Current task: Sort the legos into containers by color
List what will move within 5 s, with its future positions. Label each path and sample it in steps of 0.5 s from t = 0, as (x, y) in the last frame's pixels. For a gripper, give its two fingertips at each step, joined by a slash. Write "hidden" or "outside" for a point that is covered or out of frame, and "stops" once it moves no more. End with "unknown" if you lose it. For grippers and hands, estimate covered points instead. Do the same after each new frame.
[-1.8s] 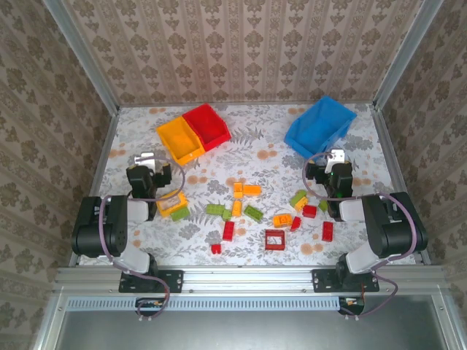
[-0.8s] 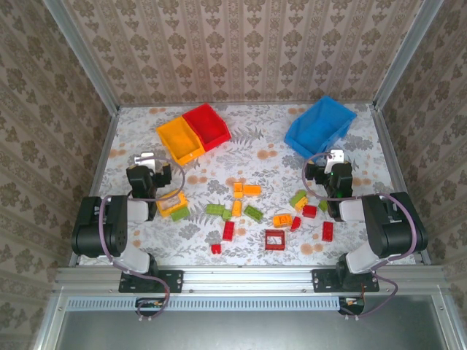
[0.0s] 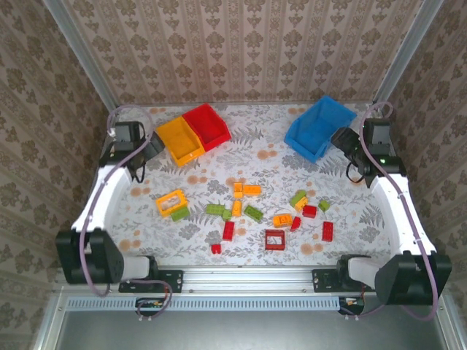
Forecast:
yellow bin: (180, 141) (180, 141) (180, 141) (182, 142) (184, 143) (197, 149) (208, 154) stops
red bin: (207, 127) (207, 127) (207, 127) (210, 131) (214, 134) (229, 145) (241, 152) stops
blue bin: (320, 128) (320, 128) (320, 128) (312, 135) (304, 142) (291, 146) (282, 146) stops
robot's left gripper: (131, 158)/(154, 143) (150, 163)/(169, 151) (156, 161)/(172, 151) (160, 153)/(172, 147) (169, 148)/(170, 147) (188, 155)/(190, 155) (194, 156)/(195, 156) (185, 151)/(196, 150) (194, 154)/(206, 153) (208, 185)/(219, 186) (210, 185)/(221, 187)
robot's right gripper: (339, 137)/(355, 150) (325, 143)/(338, 154) (324, 140)/(333, 147) (329, 144)/(332, 145) (322, 151)/(325, 152) (306, 159)/(309, 159) (300, 153)/(303, 153) (299, 151)/(311, 152) (298, 182)/(310, 181) (272, 217)/(288, 210) (273, 226)/(293, 217)

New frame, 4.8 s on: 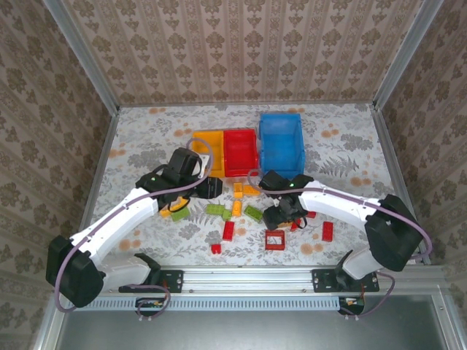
orange lego brick: (282, 220) (282, 205) (282, 191) (281, 173) (276, 162) hidden hidden (275, 157) (275, 157) hidden hidden
green lego brick: (215, 209) (215, 209) (215, 209) (215, 209) (215, 209) (215, 209) (215, 209) (215, 209) (215, 210) (213, 203) (209, 184)
robot's left gripper: (209, 185)/(220, 187) (213, 185)/(223, 187) (214, 185)/(225, 187) (221, 179)/(231, 181) (221, 179)/(232, 181) (212, 188)/(224, 190) (197, 203)/(208, 196) (206, 212)/(214, 198) (211, 217)/(216, 204) (213, 213)/(215, 207) (204, 186)/(206, 180)
robot's right gripper: (273, 224)/(292, 215) (273, 221)/(292, 215) (273, 215)/(288, 211) (276, 166)/(291, 166) (271, 160)/(289, 160) (273, 152)/(293, 150) (248, 200)/(264, 189) (245, 197)/(261, 186) (243, 180)/(262, 170) (243, 171)/(263, 163) (250, 167)/(270, 161)

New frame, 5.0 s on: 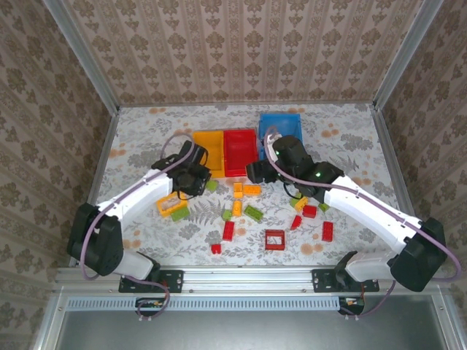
green lego brick: (209, 184) (212, 170) (215, 157) (219, 147) (221, 148) (229, 153) (242, 157) stops
red lego brick: (228, 231) (228, 231) (228, 231) (228, 231) (228, 231) (228, 231) (228, 231) (228, 231) (228, 231) (228, 231) (227, 219)
robot's left gripper: (204, 186)/(207, 180) (200, 153)/(205, 149) (204, 140)/(210, 138) (217, 143)/(223, 142) (218, 145)/(224, 144) (231, 148)/(237, 147) (239, 158)/(249, 158) (235, 152)/(246, 152) (225, 214)/(238, 219) (222, 229)/(237, 233) (225, 232)/(232, 234)
robot's right gripper: (250, 167)/(270, 161) (262, 155)/(282, 154) (265, 153)/(284, 156) (266, 166)/(284, 173) (263, 171)/(281, 174) (256, 177)/(275, 178) (258, 175)/(277, 175) (264, 181)/(283, 179) (259, 204)/(279, 196) (263, 209)/(282, 200) (266, 212)/(283, 204)

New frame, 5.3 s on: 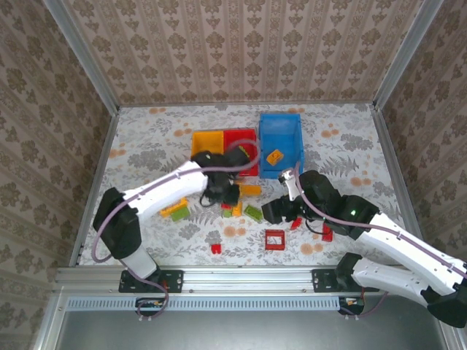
red lego brick: (226, 201) (210, 158) (212, 163) (211, 162) (211, 162) (211, 162) (211, 162) (211, 162) hidden (211, 162) (211, 162)
yellow lego window frame: (171, 203) (171, 203) (171, 203) (171, 203) (171, 203) (171, 202) (170, 200) (183, 190) (253, 141) (276, 128) (278, 133)
robot's left gripper: (223, 202)/(231, 203) (207, 159)/(214, 159) (206, 161)/(217, 160) (193, 160)/(204, 159) (146, 208)/(156, 204) (142, 221)/(154, 216) (143, 223)/(155, 219) (147, 220)/(158, 216) (191, 174)/(202, 173) (244, 134)/(256, 136) (260, 137)/(271, 140)
robot's right gripper: (263, 208)/(281, 199) (251, 181)/(271, 175) (253, 175)/(273, 170) (227, 194)/(244, 183) (185, 208)/(197, 200) (176, 203)/(188, 198) (179, 196)/(187, 194) (191, 189)/(195, 187) (269, 132)/(274, 132) (288, 125)/(293, 125) (285, 131)/(292, 131)

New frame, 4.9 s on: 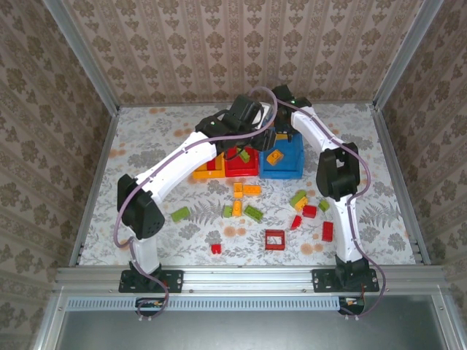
yellow lego window frame: (277, 131) (280, 141) stops
small red lego brick: (216, 249) (216, 249) (216, 249) (216, 249) (216, 249) (217, 249) (226, 247) (227, 247) (228, 248) hidden (202, 162)
robot's left gripper: (260, 137)/(271, 140) (250, 145)/(261, 148) (223, 169)/(235, 171) (219, 192)/(232, 193) (200, 222)/(215, 222) (202, 247)/(220, 246) (211, 244)/(228, 244) (219, 243)/(238, 246) (222, 247)/(234, 249) (216, 213)/(225, 213) (199, 163)/(206, 163)
robot's right gripper: (287, 129)/(291, 130) (280, 128)/(293, 128) (276, 120)/(290, 120) (270, 187)/(285, 183) (254, 208)/(270, 199) (244, 229)/(257, 217) (245, 230)/(257, 217) (256, 226)/(271, 213) (265, 222)/(281, 211) (258, 216)/(275, 206) (241, 182)/(259, 175)

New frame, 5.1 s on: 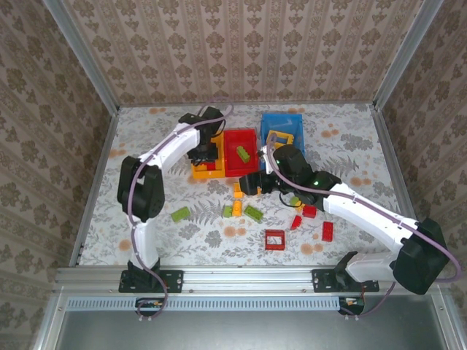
green lego brick: (253, 213) (253, 213) hidden hidden hidden (234, 161) stops
red lego window frame: (274, 240) (274, 240) (274, 240) (274, 240) (274, 240) (274, 240) (274, 240) (274, 240) (275, 240) (276, 239) (264, 219)
robot's left gripper: (199, 162)/(207, 162) (197, 164)/(209, 165) (200, 160)/(216, 159) (206, 176)/(222, 174) (198, 174)/(213, 172) (197, 185)/(213, 183) (227, 198)/(239, 204) (272, 217)/(277, 230) (276, 227)/(278, 237) (277, 230)/(277, 232) (262, 208)/(262, 209)
robot's right gripper: (241, 181)/(259, 176) (247, 198)/(264, 190) (250, 219)/(264, 208) (254, 213)/(258, 209) (234, 159)/(241, 157) (231, 160)/(244, 158) (247, 161)/(261, 158) (295, 192)/(310, 193) (311, 212)/(328, 218) (312, 216)/(328, 222) (302, 210)/(316, 214)

